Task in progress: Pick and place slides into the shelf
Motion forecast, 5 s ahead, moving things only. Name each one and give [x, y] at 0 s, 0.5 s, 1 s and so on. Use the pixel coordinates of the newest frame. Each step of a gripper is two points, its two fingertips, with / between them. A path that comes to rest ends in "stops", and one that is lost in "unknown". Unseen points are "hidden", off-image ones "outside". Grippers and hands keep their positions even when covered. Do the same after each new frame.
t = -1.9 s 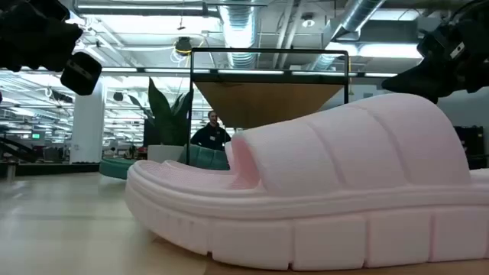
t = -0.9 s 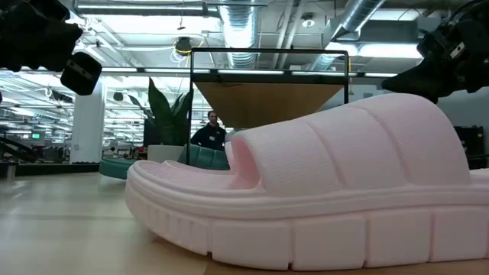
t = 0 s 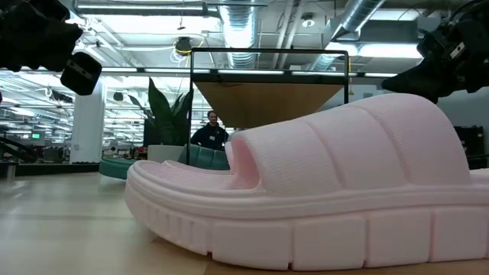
robot's left gripper: [78, 33]/[78, 33] [78, 33]/[78, 33] [108, 47]/[108, 47] [127, 59]/[127, 59] [114, 38]/[114, 38] [95, 16]/[95, 16] [95, 19]/[95, 19] [88, 15]/[88, 15] [82, 12]/[82, 12] [80, 26]/[80, 26] [83, 29]/[83, 29]
robot's right gripper: [382, 86]/[382, 86] [382, 86]/[382, 86] [381, 82]/[381, 82] [378, 50]/[378, 50] [400, 38]/[400, 38] [424, 82]/[424, 82] [466, 138]/[467, 140] [445, 140]/[461, 170] [406, 161]/[431, 200] [389, 169]/[412, 201] [400, 186]/[406, 194]

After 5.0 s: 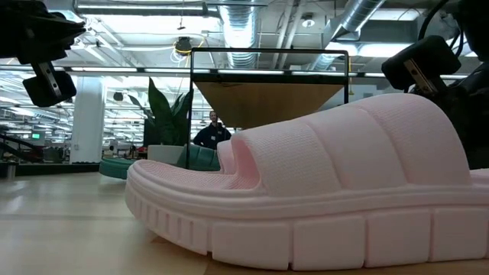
pink slide sandal: [280, 171] [281, 171] [286, 171] [279, 139] [277, 47] [313, 2] [287, 9] [272, 23] [264, 41] [255, 59] [255, 73]
pink slide sandal: [330, 192] [330, 192] [355, 194] stops
robot's right gripper: [400, 186]/[406, 194] [406, 186]/[412, 194] [405, 167]/[411, 175] [392, 128]/[396, 136] [384, 63]/[387, 72] outside [347, 18]/[348, 25] [329, 44]/[330, 50] [316, 65]/[318, 70] [311, 74]/[313, 78] [315, 84]/[317, 89]

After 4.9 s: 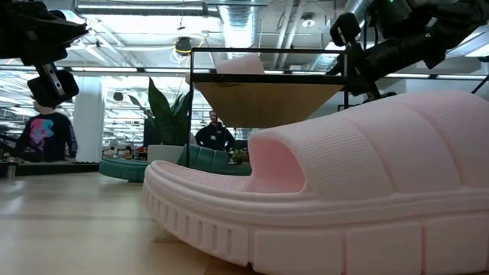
robot's right gripper: [315, 84]/[317, 89] [318, 90]/[320, 94] [317, 89]/[322, 98] [315, 89]/[323, 105] [315, 86]/[325, 108] [321, 81]/[330, 104] [349, 11]/[346, 38] [391, 4]/[392, 38] [425, 50]/[442, 83] [481, 67]/outside outside

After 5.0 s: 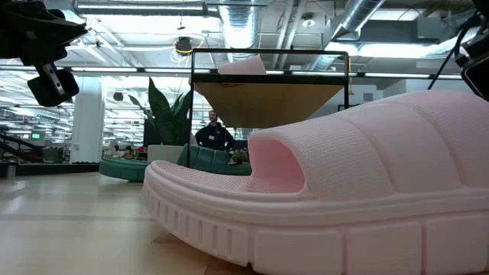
pink slide sandal: [355, 194] [355, 194] [351, 194] [335, 195] [313, 195] [302, 192] [343, 83] [364, 9] [354, 4] [344, 0] [315, 6]
robot's right gripper: outside outside outside outside outside outside [478, 75]/[483, 83] outside [403, 19]/[405, 23] outside [356, 18]/[358, 21]

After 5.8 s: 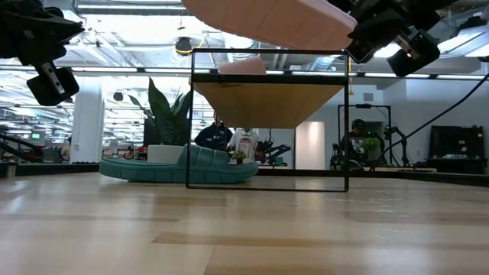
pink slide sandal: [270, 17] [265, 33] [259, 48] [258, 55] stops
robot's left gripper: [81, 30]/[81, 30] [82, 30]/[82, 30] [79, 29]/[79, 29] [78, 28]/[78, 28] [78, 28]/[78, 28] [78, 28]/[78, 28] [78, 28]/[78, 28] [86, 33]/[86, 33] [88, 34]/[88, 34] [88, 34]/[88, 34] [102, 44]/[102, 44]
robot's right gripper: [344, 28]/[347, 31] [343, 45]/[345, 48] [334, 58]/[337, 60] [328, 67]/[330, 69] [323, 56]/[341, 70] [323, 48]/[345, 69] outside/[330, 17] outside outside outside outside

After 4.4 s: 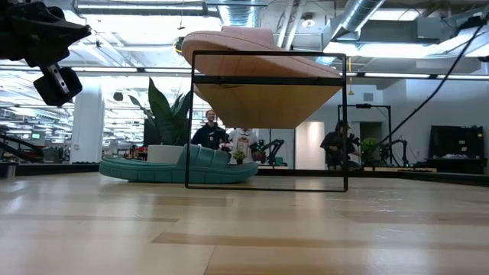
pink slide sandal: [259, 58] [259, 58] [259, 58] [259, 58] [259, 58] [259, 58] [259, 58] [258, 59] [258, 60] [255, 65] [253, 71]
robot's left gripper: [88, 34]/[88, 34] [102, 44]/[102, 44] [82, 28]/[82, 28] [63, 17]/[63, 17] stops
robot's right gripper: outside outside outside outside [251, 18]/[251, 18] [251, 22]/[251, 22] [249, 29]/[249, 29] [247, 33]/[247, 33] [246, 34]/[246, 34] [243, 34]/[243, 34] [242, 19]/[242, 19]

